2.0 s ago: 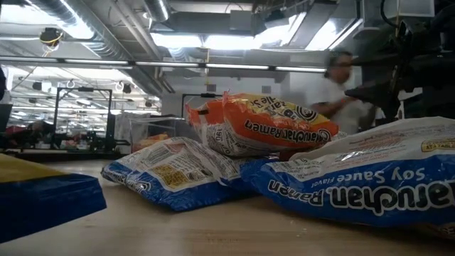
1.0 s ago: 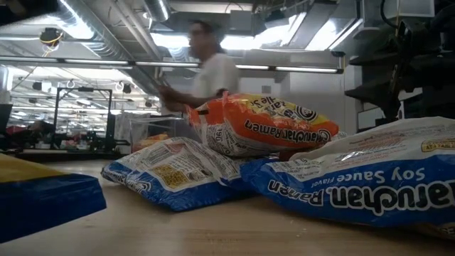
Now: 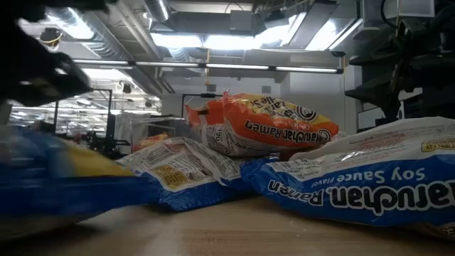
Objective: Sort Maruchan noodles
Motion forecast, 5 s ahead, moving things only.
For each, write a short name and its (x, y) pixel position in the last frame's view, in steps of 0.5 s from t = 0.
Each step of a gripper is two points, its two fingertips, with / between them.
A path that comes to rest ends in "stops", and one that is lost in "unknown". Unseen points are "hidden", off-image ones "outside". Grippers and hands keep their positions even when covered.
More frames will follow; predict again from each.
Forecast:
blue and yellow ramen packet: (46, 181) (64, 171) (78, 164) (78, 164) (82, 160) (103, 144) (135, 122) (182, 69) (240, 13) (271, 40) (227, 112)
blue and white ramen packet: (185, 174) (194, 170) (200, 167) stops
orange chicken ramen packet: (261, 125) (264, 128) (267, 130) (267, 130) (267, 130) (268, 130) (270, 130) (270, 132) stops
robot's left gripper: outside (110, 118)/(106, 113) (79, 69)/(86, 59) (37, 136)/(54, 125) (48, 179)/(69, 166) (71, 174)/(80, 164) (86, 143)/(86, 142) (140, 51)/(140, 50) outside (242, 45)/(242, 45) (211, 101)/(211, 101)

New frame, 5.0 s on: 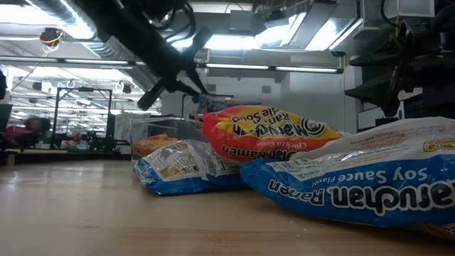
blue and yellow ramen packet: (227, 112) (226, 120) (224, 128) (223, 134) hidden hidden hidden hidden hidden hidden hidden
blue and white ramen packet: (198, 168) (198, 168) (198, 168) (198, 168) (198, 168) (198, 168) (198, 168) (198, 168) (198, 169) (196, 169) (199, 130)
robot's left gripper: (211, 101)/(211, 101) (201, 112)/(201, 112) (202, 117)/(202, 117) (203, 121)/(207, 118) (204, 110)/(210, 104) (207, 80)/(212, 70) (172, 109)/(178, 95) (161, 141)/(169, 123) (167, 168)/(174, 153) (166, 172)/(168, 151) (160, 153)/(163, 134)

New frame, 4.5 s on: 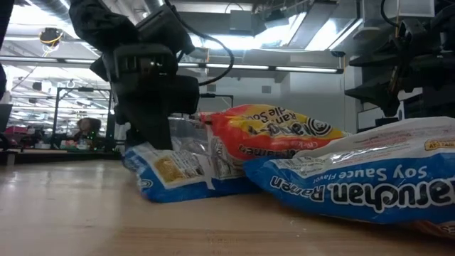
blue and white ramen packet: (196, 169) (199, 130) (203, 91) (211, 71) (221, 78) (215, 97) (216, 116) (217, 119) (218, 119) (218, 118) (222, 123)
orange chicken ramen packet: (272, 135) (274, 141) (276, 147) (276, 151) stops
blue soy sauce ramen packet: (375, 173) (381, 175) (386, 178) stops
robot's left gripper: (166, 172)/(168, 151) (160, 153)/(163, 134) (179, 85)/(184, 64) (205, 64)/(211, 51) (216, 75)/(222, 63) (208, 95)/(216, 85) (209, 118)/(219, 108) (209, 119)/(219, 108) (212, 118)/(222, 107) (212, 119)/(222, 108) (213, 118)/(224, 105)

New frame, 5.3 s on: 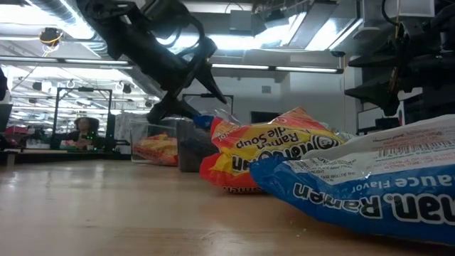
blue and white ramen packet: (226, 127) (230, 128) (230, 129) (230, 129) (230, 129) (229, 131) (230, 131) (232, 130) (234, 130) stops
robot's left gripper: (211, 122)/(226, 103) (187, 120)/(204, 103) (207, 88)/(219, 69) (220, 76)/(232, 62) (242, 98)/(253, 89) (221, 116)/(230, 114) (188, 119)/(196, 120) (202, 127)/(211, 127) (253, 106)/(265, 99) (200, 92)/(209, 89) (205, 128)/(215, 125)

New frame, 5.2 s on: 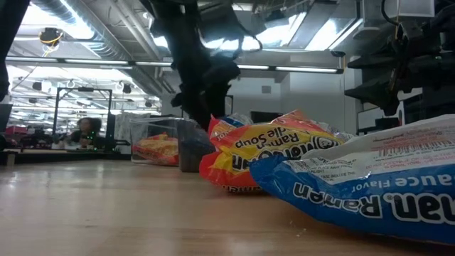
blue and white ramen packet: (237, 130) (253, 125) (265, 122) (270, 125) (269, 127) (264, 126) stops
orange chicken ramen packet: (272, 154) (272, 154) (272, 154) (272, 154) (272, 154) (272, 154) (272, 154) (272, 154) (279, 158) (278, 162) (272, 166)
blue soy sauce ramen packet: (390, 178) (390, 178) (390, 178) (390, 178) (390, 178) (390, 178) (390, 178) (390, 178) (403, 185) (412, 188) (421, 190)
gray translucent plastic bin: (233, 145) (235, 145) (237, 145) (239, 145) stops
robot's left gripper: (213, 132)/(223, 129) (236, 127)/(249, 120) (255, 120)/(267, 112) (265, 120)/(277, 111) (263, 118)/(276, 108) (245, 88)/(255, 72) (234, 107)/(241, 83) (225, 125)/(232, 95) (240, 144)/(250, 108) (233, 155)/(241, 124) (216, 175)/(218, 166)

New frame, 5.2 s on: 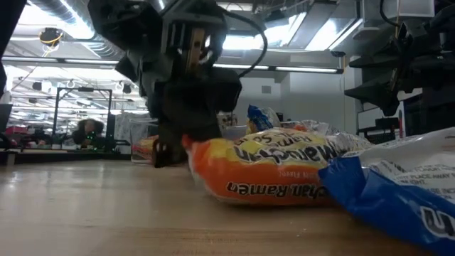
orange chicken ramen packet: (270, 167) (250, 135) (231, 104) (213, 85) (197, 86) (183, 88) (173, 91) (163, 94) (163, 98) (166, 102) (168, 105)
robot's left gripper: (219, 156)/(220, 154) (224, 75)/(225, 72) (218, 44)/(219, 42) (204, 56)/(205, 54) (196, 59)/(197, 58) (178, 72)/(178, 71) (178, 74)/(178, 73) (161, 74)/(161, 73) (162, 83)/(162, 83) (172, 79)/(172, 78) (169, 91)/(168, 90)

